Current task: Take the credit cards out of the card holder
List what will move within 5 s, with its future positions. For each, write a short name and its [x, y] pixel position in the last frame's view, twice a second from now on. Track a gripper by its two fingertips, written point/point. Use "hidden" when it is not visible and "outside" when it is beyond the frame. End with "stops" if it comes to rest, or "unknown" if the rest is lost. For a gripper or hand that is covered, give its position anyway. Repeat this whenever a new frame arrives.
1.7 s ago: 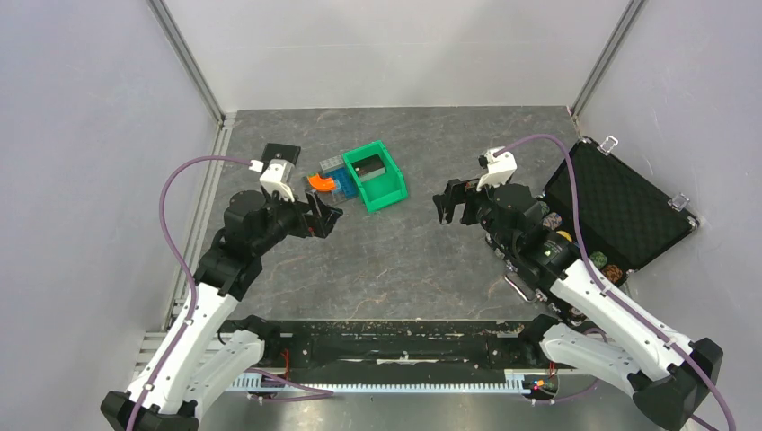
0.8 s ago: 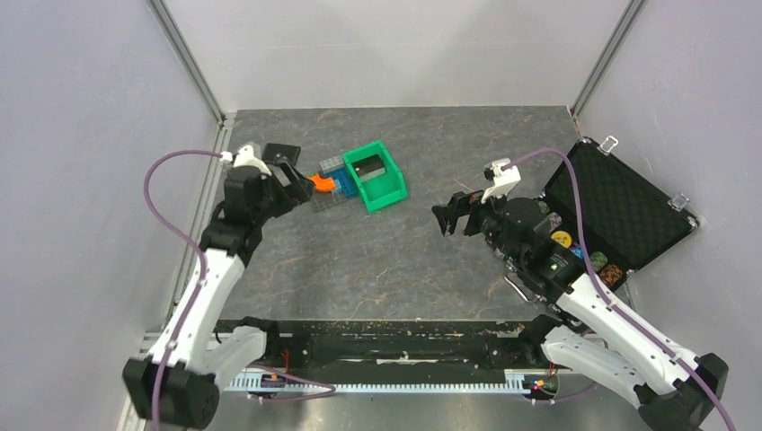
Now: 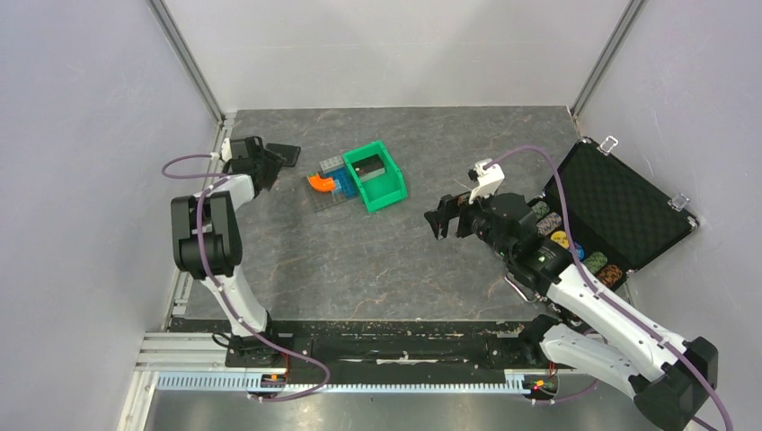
black card holder: [281, 155] [281, 154] [280, 155] [274, 167] [272, 191] [285, 222] [302, 238] [313, 248] [324, 247] [338, 245] [341, 245]
robot's left gripper: [276, 174]/[283, 160] [278, 168]/[281, 161] [278, 165]/[278, 165] [272, 177]/[272, 177] [269, 198]/[269, 198] [297, 232]/[297, 232] [325, 265]/[334, 257] [271, 249]/[285, 230] [288, 248]/[303, 237] [325, 260]/[337, 254] [322, 238]/[338, 231]
robot's right gripper: [427, 212]/[459, 200] [424, 213]/[456, 201] [423, 212]/[455, 200] [424, 210]/[455, 199] [428, 215]/[459, 203] [429, 228]/[460, 216] [432, 242]/[460, 231] [430, 244]/[458, 233] [430, 246]/[457, 232] [430, 248]/[457, 234] [428, 249]/[452, 238]

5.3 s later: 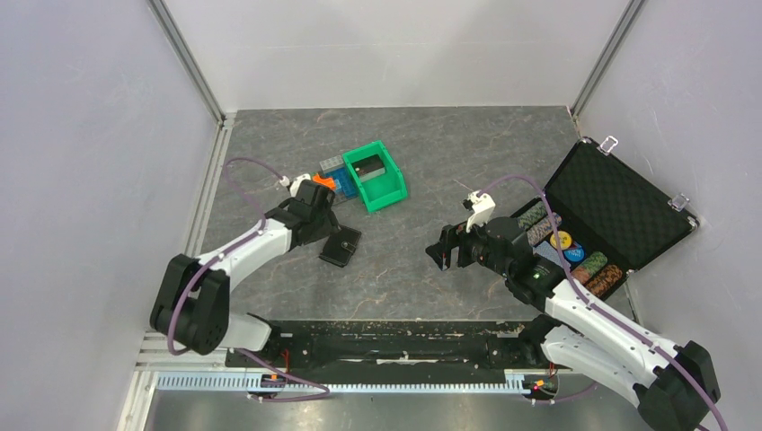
black card holder: [341, 245] [343, 246] [371, 253] [376, 255] [375, 256] [375, 256] [374, 254] [380, 265] [389, 266] [394, 265] [389, 269]
robot's left gripper: [319, 233]/[335, 227] [330, 244]/[342, 240] [360, 259]/[369, 256] [335, 246]/[352, 240] [305, 251]/[325, 241] [311, 263]/[332, 254] [317, 266]/[337, 257] [343, 269]/[360, 261] [365, 270]/[377, 262] [370, 267]/[382, 258] [369, 265]/[383, 255]
robot's right gripper: [427, 249]/[451, 238] [428, 248]/[452, 238] [424, 250]/[442, 243] [402, 258]/[417, 252] [374, 252]/[386, 246] [375, 250]/[385, 245] [381, 244]/[381, 244] [388, 256]/[388, 256] [398, 262]/[398, 262] stops

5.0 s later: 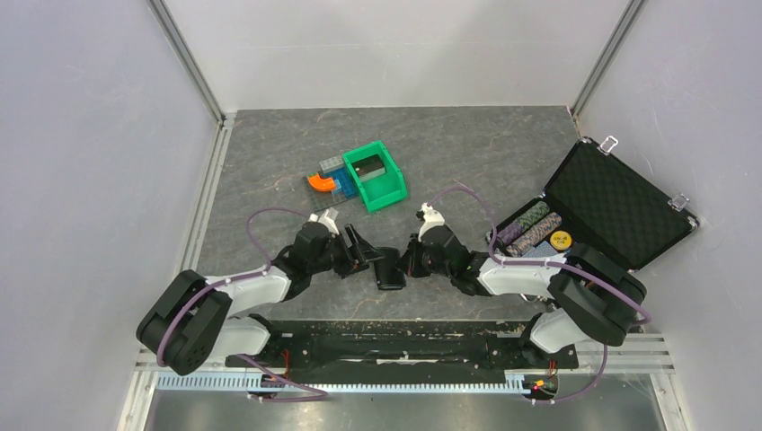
robot's left gripper: [370, 264]/[383, 254] [374, 269]/[381, 264] [374, 267]/[374, 267] [368, 262]/[376, 258] [366, 267]/[387, 264] [372, 270]/[395, 268] [375, 270]/[399, 268] [374, 269]/[391, 268] [358, 269]/[377, 268] [346, 271]/[363, 270] [364, 277]/[368, 276]
robot's right gripper: [397, 264]/[397, 264] [393, 266]/[393, 266] [401, 265]/[401, 265] [410, 262]/[410, 262] [411, 264]/[411, 264] [408, 260]/[408, 260] [407, 261]/[407, 261] [416, 262]/[416, 262] [425, 265]/[425, 265] [426, 261]/[426, 261] [422, 249]/[429, 247]

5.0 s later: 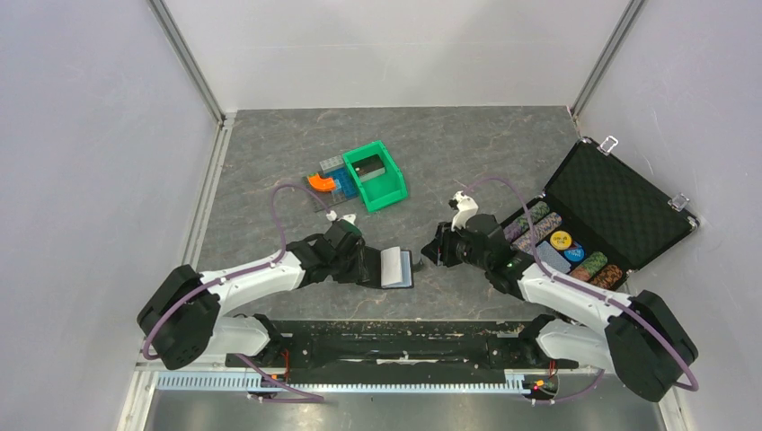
robot's right gripper: [423, 250]/[430, 248] [401, 265]/[410, 263] [406, 269]/[412, 268] [412, 271]/[415, 270] [406, 267]/[415, 264] [408, 270]/[419, 268] [405, 270]/[414, 268] [401, 268]/[408, 267] [403, 268]/[406, 267] [401, 266]/[408, 265] [402, 266]/[403, 266]

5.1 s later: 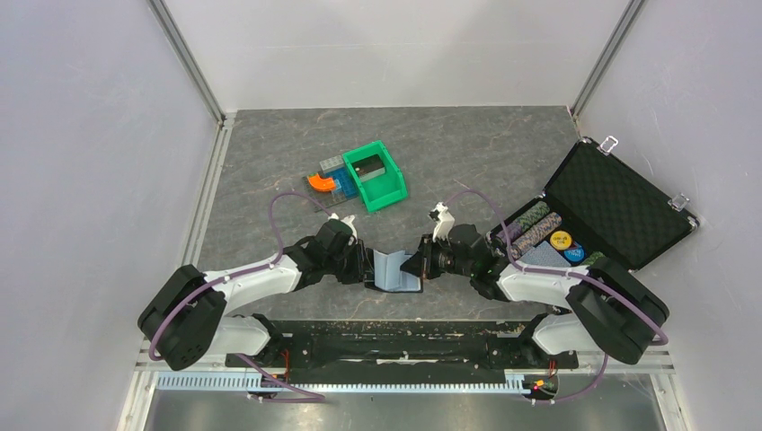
robot's left gripper: [373, 278]/[376, 278] [371, 279]/[378, 278] [368, 279]/[378, 277] [372, 276]/[372, 276] [373, 277]/[373, 277] [373, 277]/[373, 277] [373, 278]/[373, 278] [372, 279]/[373, 278] [367, 281]/[372, 280] [361, 262]/[372, 259] [377, 266]/[384, 264]

